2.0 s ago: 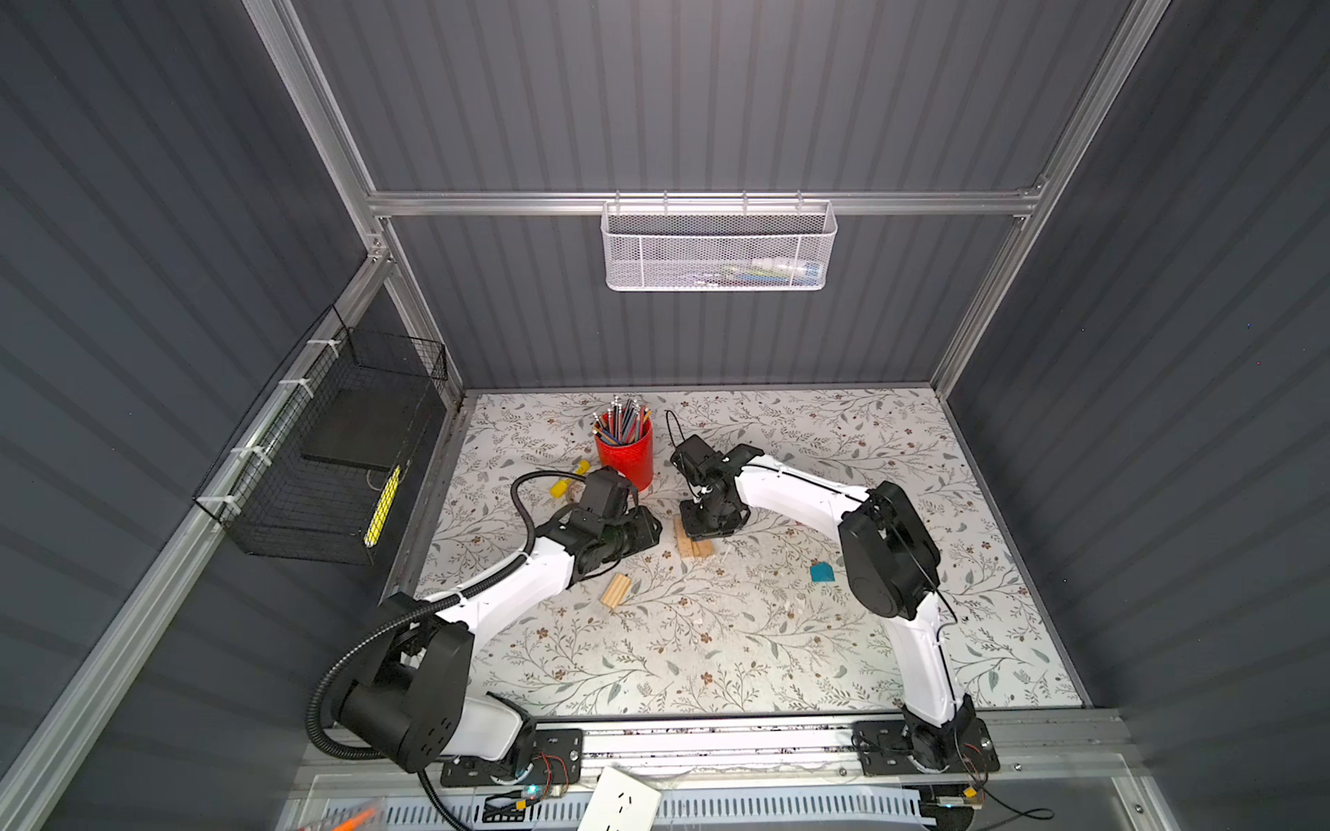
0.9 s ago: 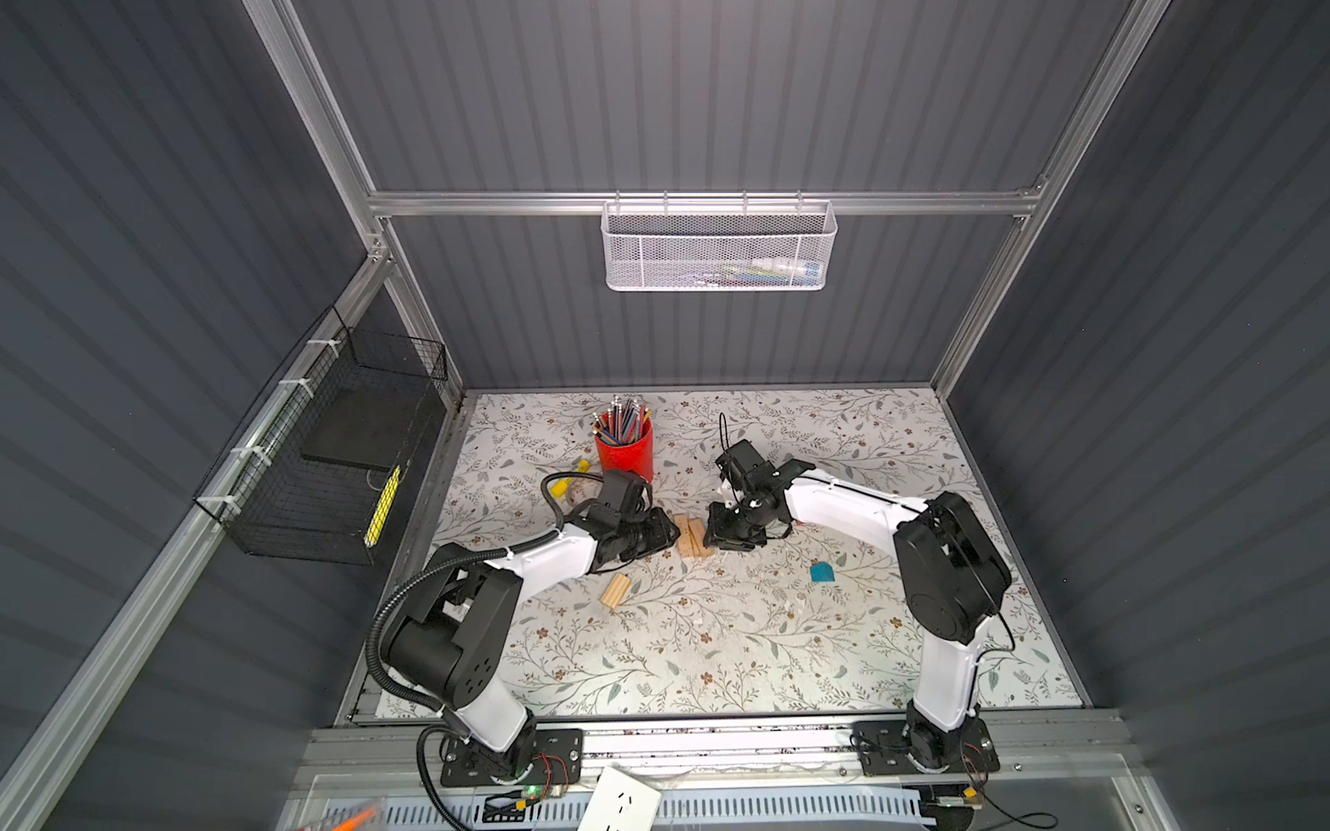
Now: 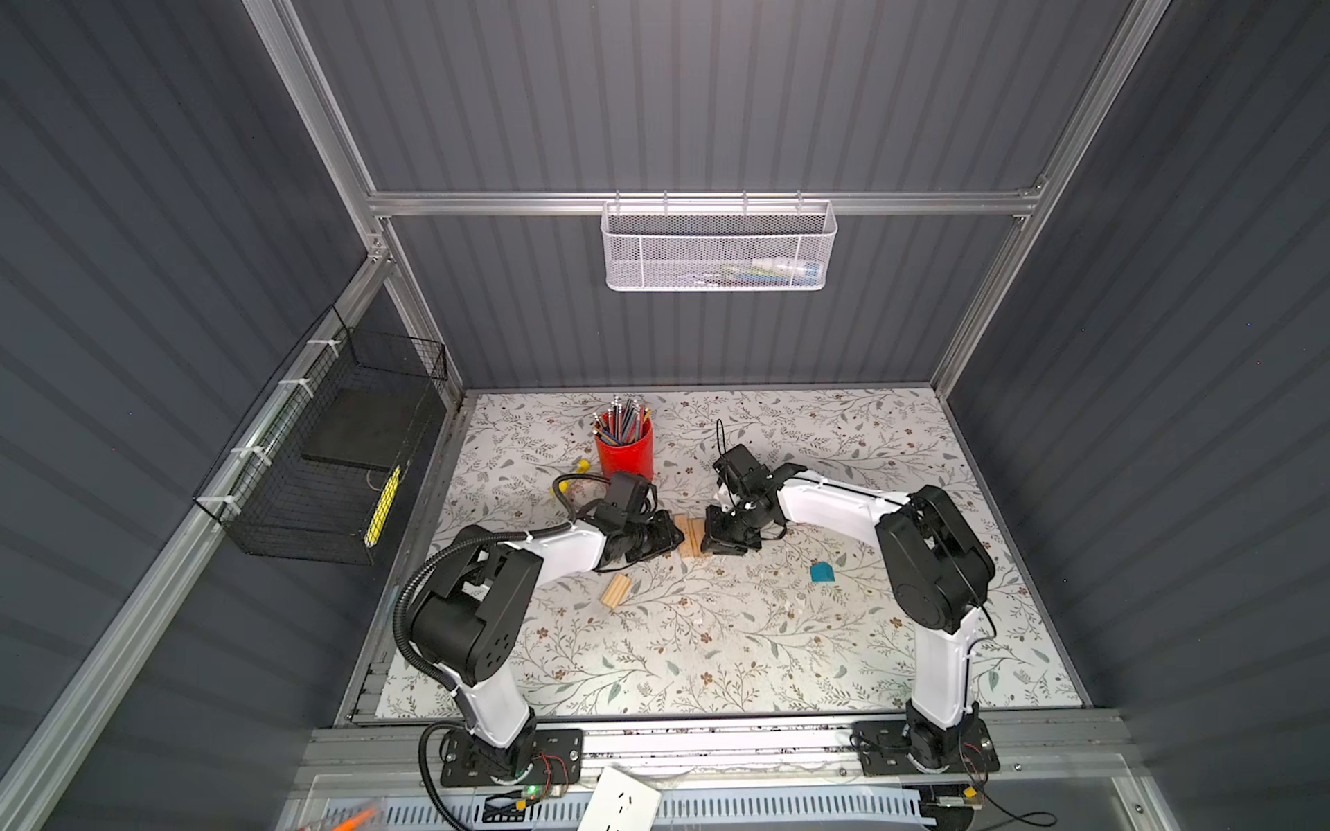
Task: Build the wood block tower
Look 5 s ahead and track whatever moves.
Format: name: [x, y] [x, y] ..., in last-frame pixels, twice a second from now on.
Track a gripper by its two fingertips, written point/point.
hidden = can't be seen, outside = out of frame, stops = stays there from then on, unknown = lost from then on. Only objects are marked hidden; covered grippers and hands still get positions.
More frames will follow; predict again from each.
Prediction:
robot's right gripper: [701, 549]/[712, 552] [696, 544]/[706, 547] [700, 539]/[712, 542] [699, 529]/[710, 531] [697, 527]/[707, 529] [693, 524]/[703, 526] [700, 528]/[711, 531] [706, 558]/[716, 559] [706, 555]/[714, 556] [703, 551]/[711, 552] [699, 541]/[709, 543]

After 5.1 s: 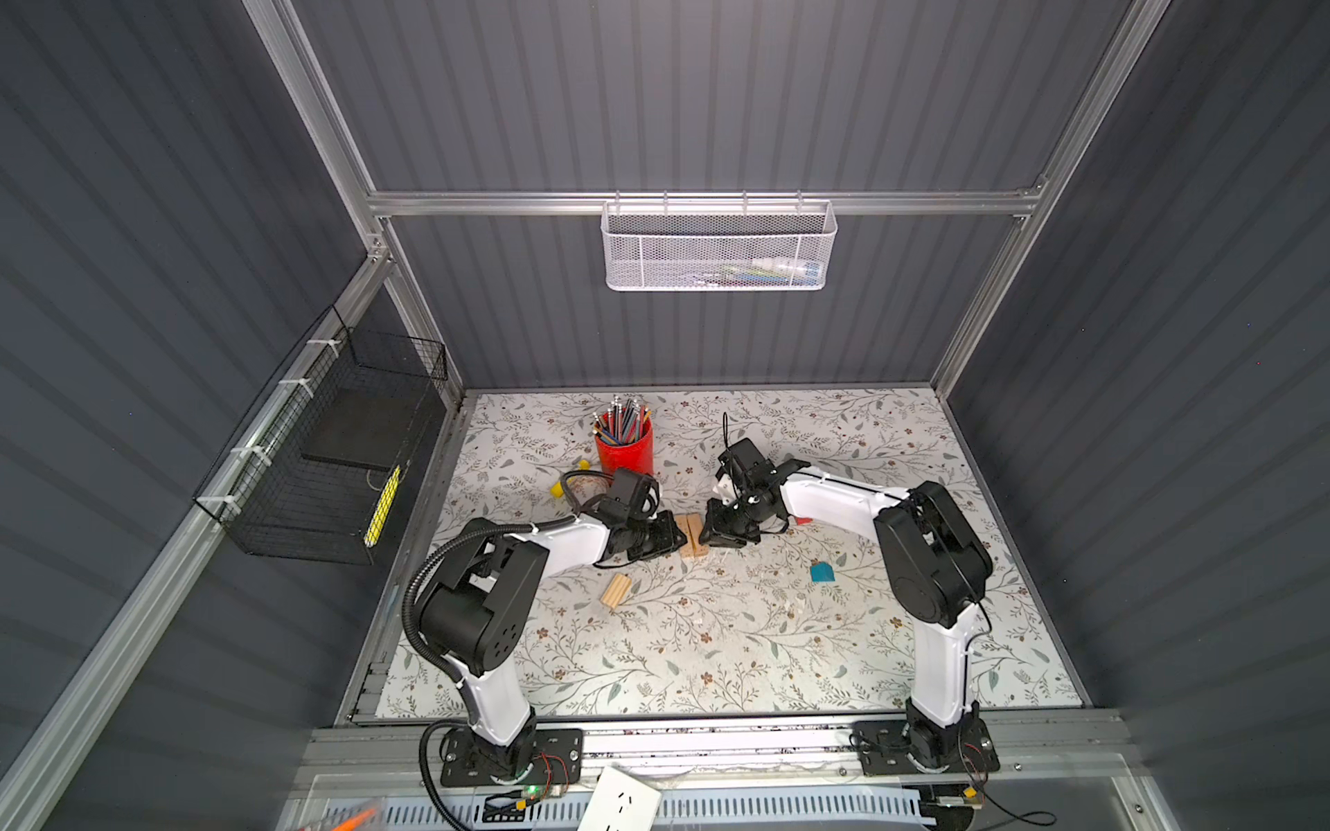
robot's left gripper: [679, 544]/[688, 541] [680, 544]/[688, 541] [680, 544]/[688, 541] [680, 544]/[688, 541] [678, 545]/[690, 541] [658, 533]/[677, 528] [606, 556]/[636, 552] [605, 592]/[641, 593] [604, 595]/[630, 597] [610, 594]/[626, 595] [651, 536]/[666, 533]
robot's right gripper: [699, 542]/[708, 544] [696, 542]/[706, 544] [696, 526]/[707, 529] [695, 530]/[704, 533] [694, 528]/[706, 531] [707, 512]/[726, 516] [695, 557]/[724, 553] [695, 574]/[729, 571] [692, 570]/[725, 567] [692, 570]/[725, 567] [722, 541]/[756, 546]

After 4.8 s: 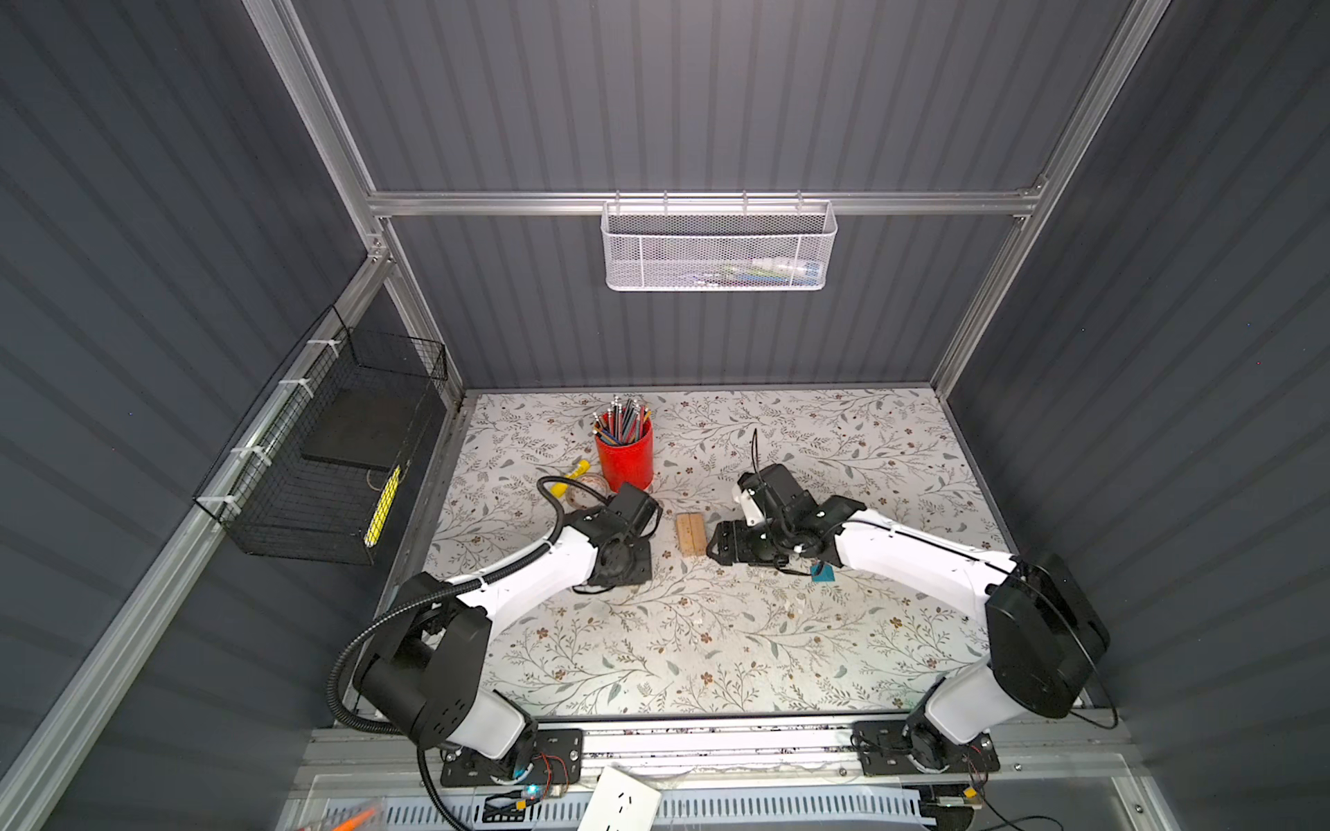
robot's left gripper: [624, 574]/[639, 573] [673, 530]/[687, 527] [685, 527]/[699, 525] [683, 530]/[697, 529] [685, 531]/[699, 530] [686, 531]/[704, 529] [682, 531]/[709, 528] [671, 503]/[706, 499] [612, 526]/[650, 509] [618, 534]/[647, 510] [621, 535]/[640, 516]
robot's right gripper: [708, 552]/[742, 554] [731, 538]/[765, 547] [732, 538]/[766, 547] [733, 537]/[767, 547] [733, 539]/[767, 548] [733, 539]/[768, 549] [735, 538]/[770, 548] [757, 528]/[797, 535] [746, 521]/[786, 520] [734, 511]/[775, 508] [733, 508]/[775, 505]

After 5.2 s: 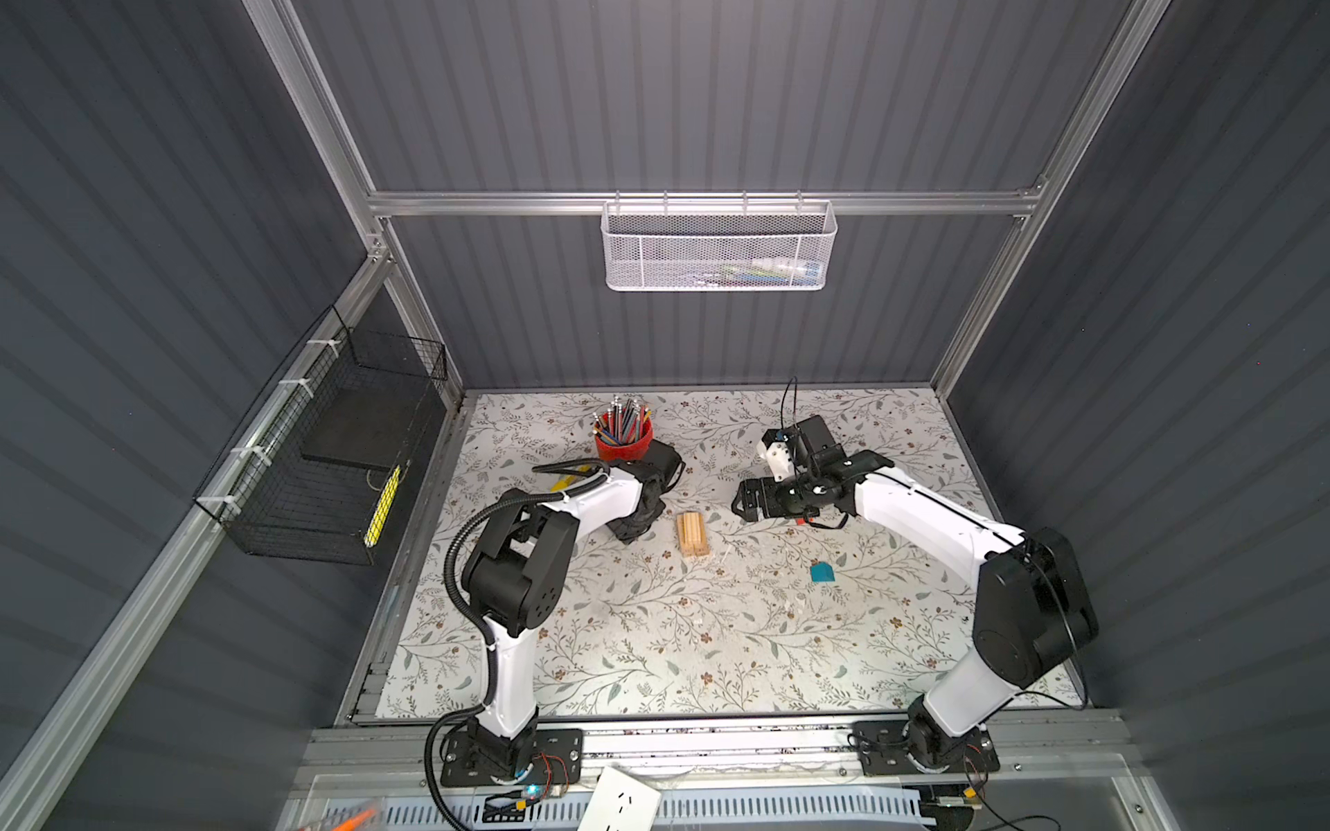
robot's left gripper: [623, 532]/[640, 516] [627, 529]/[638, 520] [642, 512]/[656, 508] [687, 521]/[702, 520] [686, 525]/[701, 525] [686, 525]/[700, 525] [685, 525]/[701, 525] [685, 525]/[706, 524] [684, 525]/[709, 524] [683, 523]/[717, 522] [674, 502]/[726, 500]
robot's right gripper: [733, 509]/[775, 506] [732, 509]/[774, 507] [750, 509]/[794, 515] [760, 524]/[803, 535] [760, 520]/[803, 532] [762, 519]/[804, 531] [763, 518]/[806, 530] [763, 518]/[806, 530] [764, 518]/[806, 530] [768, 518]/[811, 530] [782, 504]/[829, 514]

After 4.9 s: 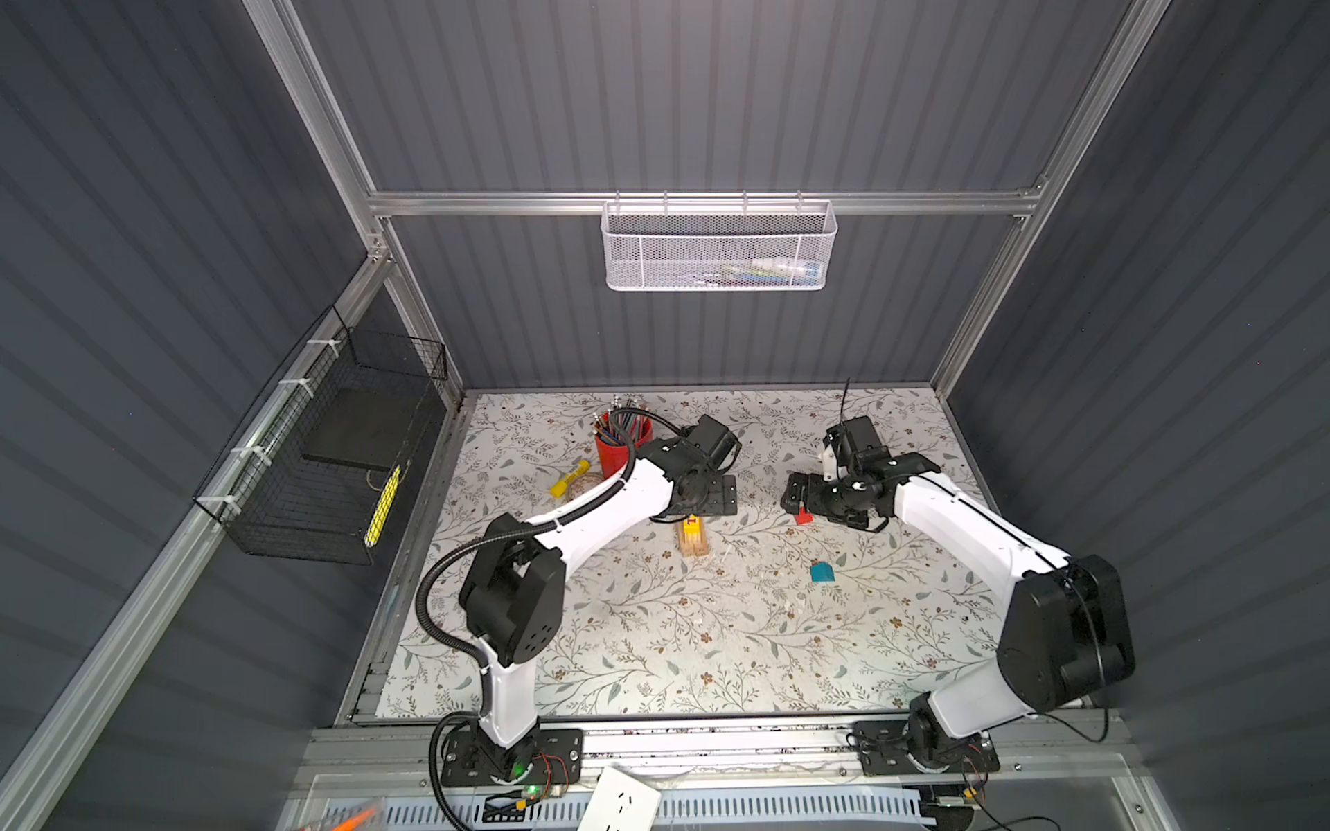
robot's left gripper: [675, 506]/[727, 503] [656, 501]/[709, 502] [644, 510]/[695, 508] [638, 508]/[689, 503] [635, 506]/[686, 501] [629, 502]/[681, 495] [607, 523]/[659, 515] [592, 533]/[645, 524] [580, 531]/[633, 519] stops
robot's right gripper: [782, 504]/[828, 514] [782, 513]/[823, 517] [786, 516]/[814, 515] [790, 518]/[813, 516] [795, 518]/[810, 516] [795, 506]/[810, 507] [743, 506]/[759, 507] [692, 510]/[708, 511] [688, 514]/[704, 514] stops

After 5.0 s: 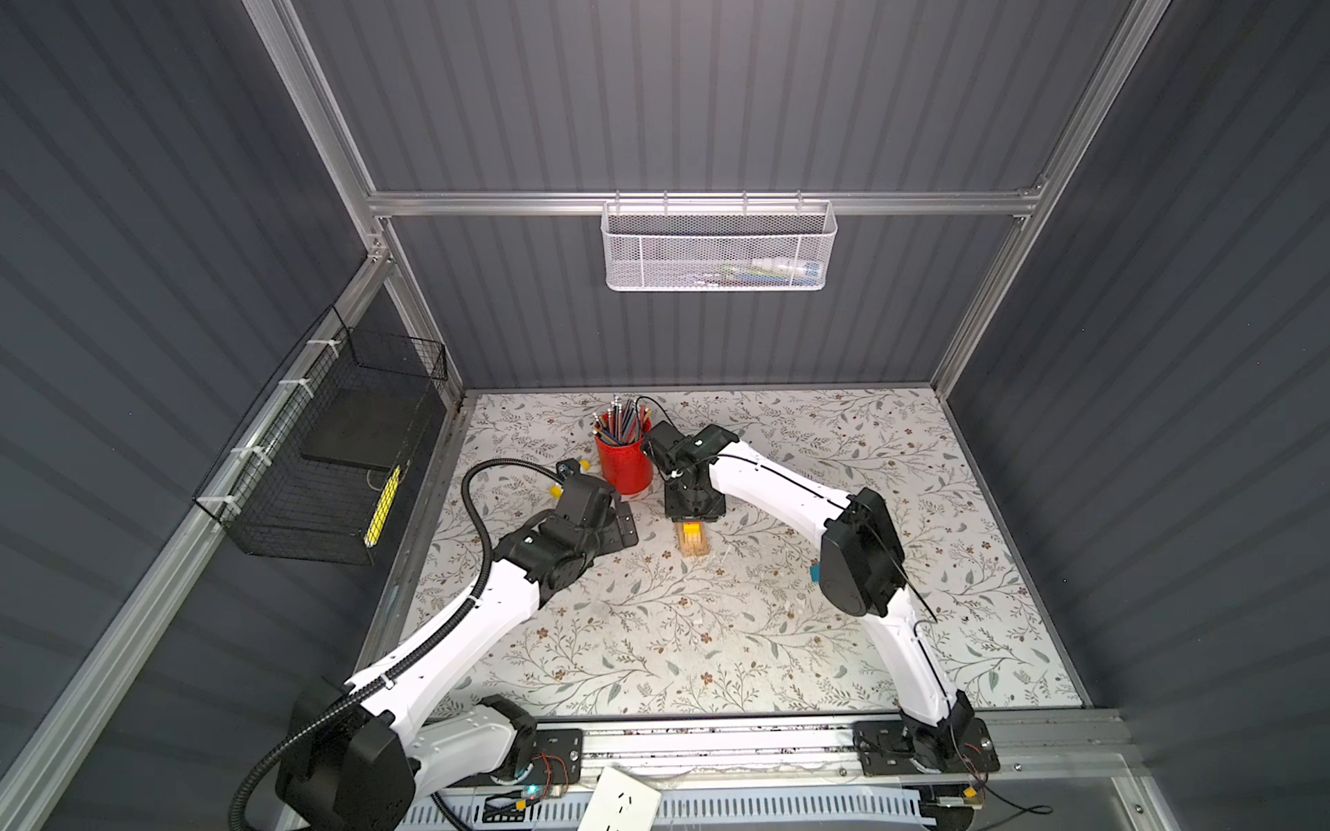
robot's left gripper: [573, 531]/[626, 517] [572, 532]/[624, 518] [571, 531]/[624, 517] [570, 531]/[623, 517] [571, 532]/[624, 517] [574, 530]/[627, 516] [613, 531]/[666, 524] [639, 537]/[690, 532] stops
robot's right gripper: [682, 518]/[700, 517] [680, 520]/[701, 519] [680, 521]/[698, 520] [680, 524]/[700, 522] [678, 524]/[700, 523] [686, 512]/[726, 509] [771, 555]/[823, 554] [819, 606]/[871, 608] [821, 589]/[870, 592] [819, 555]/[860, 560] [810, 554]/[841, 558]

